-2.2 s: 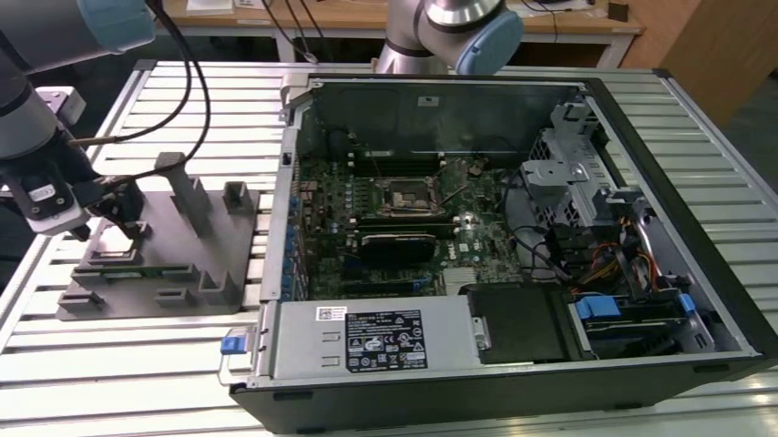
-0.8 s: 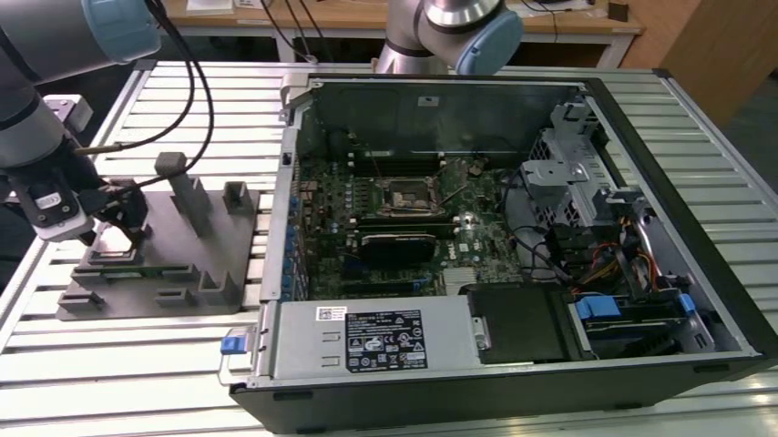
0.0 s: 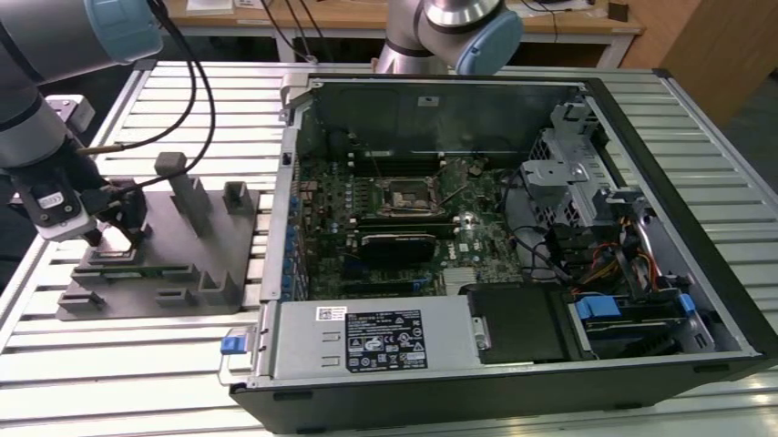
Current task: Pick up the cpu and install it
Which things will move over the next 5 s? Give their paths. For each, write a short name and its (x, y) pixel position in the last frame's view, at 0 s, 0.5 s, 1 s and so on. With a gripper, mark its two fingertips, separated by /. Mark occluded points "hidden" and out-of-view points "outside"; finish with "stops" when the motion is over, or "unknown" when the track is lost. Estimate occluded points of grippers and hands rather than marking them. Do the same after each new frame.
silver square CPU: (117, 242) (117, 242) (117, 242) (117, 242) (117, 242) (117, 242) (117, 242) (114, 239) (111, 235) (108, 232) (105, 229)
gripper: (142, 245)/(106, 246) (142, 245)/(107, 246) (141, 245)/(108, 247) (143, 245)/(105, 246) (143, 245)/(104, 246) (142, 244)/(104, 246) (142, 245)/(105, 246) (138, 243)/(106, 245) (135, 238)/(102, 240) (131, 234)/(97, 235) (129, 231)/(95, 232)

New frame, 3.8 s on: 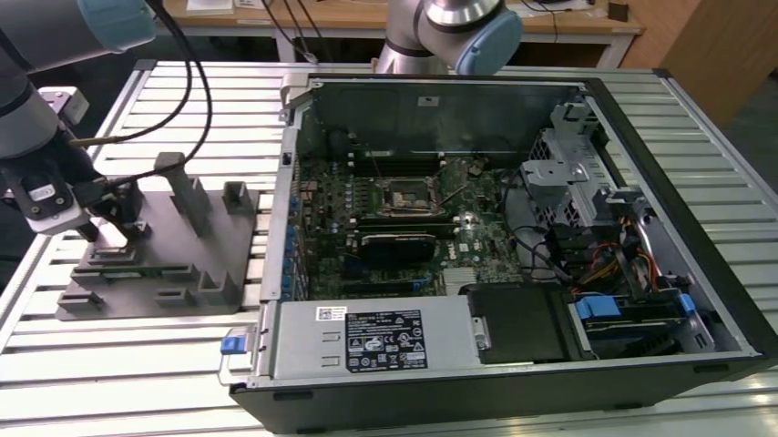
silver square CPU: (112, 237) (109, 233) (106, 230) (103, 227) (100, 223) (97, 221) (96, 220) stops
gripper: (136, 240)/(103, 242) (132, 235)/(99, 236) (129, 232)/(95, 233) (128, 229)/(93, 231) (127, 229)/(93, 230) (125, 227)/(91, 228) stops

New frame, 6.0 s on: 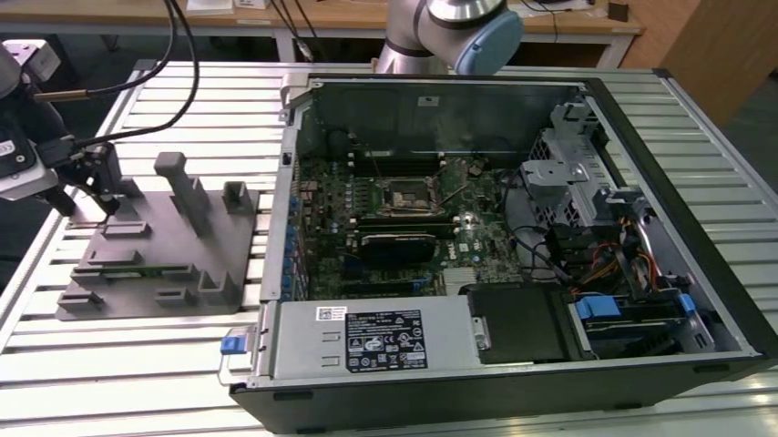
silver square CPU: (86, 210) (83, 206) (79, 202) (74, 195) (69, 189) (64, 183) (58, 177) (52, 172) (45, 164) (36, 154) (27, 140)
gripper: (118, 217)/(82, 218) (115, 213)/(79, 214) (111, 208)/(74, 210) (107, 204)/(70, 205) (103, 198)/(65, 199) (98, 192)/(59, 193) (93, 185)/(53, 186) (87, 178)/(47, 179) (81, 171)/(40, 172) (74, 161)/(31, 162) (65, 149)/(21, 150)

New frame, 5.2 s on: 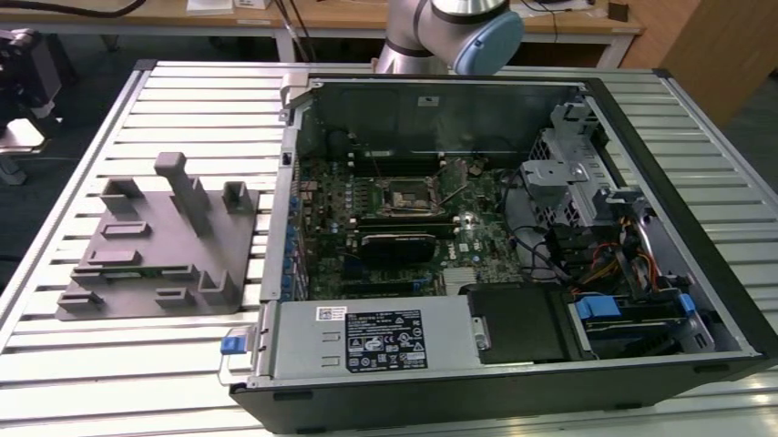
silver square CPU: (23, 135) (13, 122) (2, 107) (5, 106) (13, 106) (31, 106) (49, 106) (67, 107) (88, 107) (104, 107) (121, 106)
gripper: (61, 145)/(17, 146) (52, 132)/(6, 133) (41, 118)/outside (42, 118)/outside (55, 118)/(8, 119) (73, 118)/(26, 119) (92, 118)/(45, 119) (111, 118)/(64, 119) (128, 117)/(82, 118) (144, 117)/(99, 118) (160, 117)/(114, 118)

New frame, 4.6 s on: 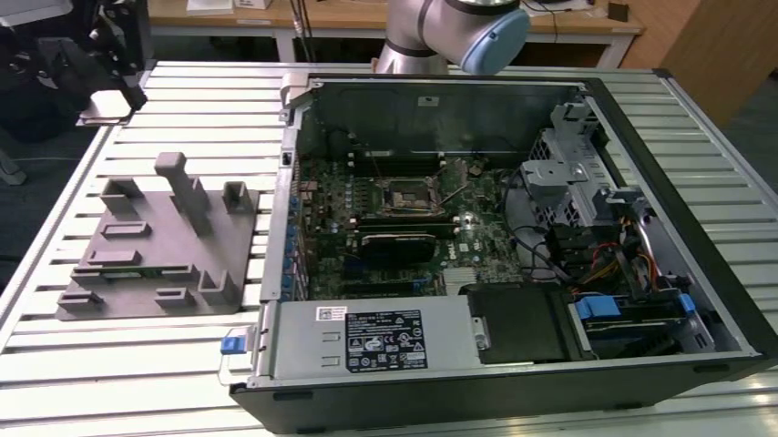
silver square CPU: (107, 107) (124, 106) (142, 106) (159, 106) (173, 105) (188, 104) (204, 104) (220, 104) (235, 104) (249, 104) (264, 104)
gripper: (148, 117)/(102, 118) (163, 117)/(117, 118) (178, 117)/(133, 118) (193, 117)/(148, 118) (208, 117)/(163, 118) (223, 117)/(178, 118) (237, 116)/(193, 117) (251, 116)/(207, 117) (264, 116)/(220, 117) (278, 116)/(234, 117) (291, 116)/(248, 117)

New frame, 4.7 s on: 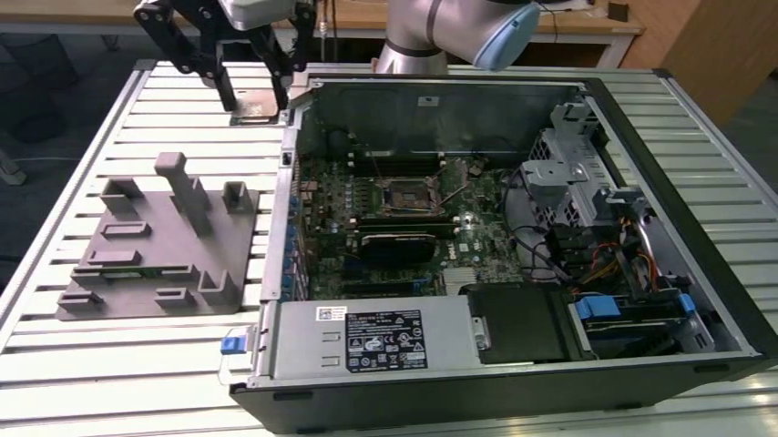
silver square CPU: (255, 104) (269, 104) (283, 104) (297, 103) (310, 103) (324, 102) (336, 101) (349, 100) (360, 98) (377, 97) (400, 97)
gripper: (283, 116)/(240, 117) (297, 116)/(253, 117) (310, 116)/(267, 117) (323, 116)/(281, 117) (337, 116)/(295, 117) (349, 113)/(307, 114) (362, 111)/(320, 112) (374, 110)/(332, 111) (384, 109)/(343, 110) (400, 108)/(359, 109) (420, 108)/(380, 109)

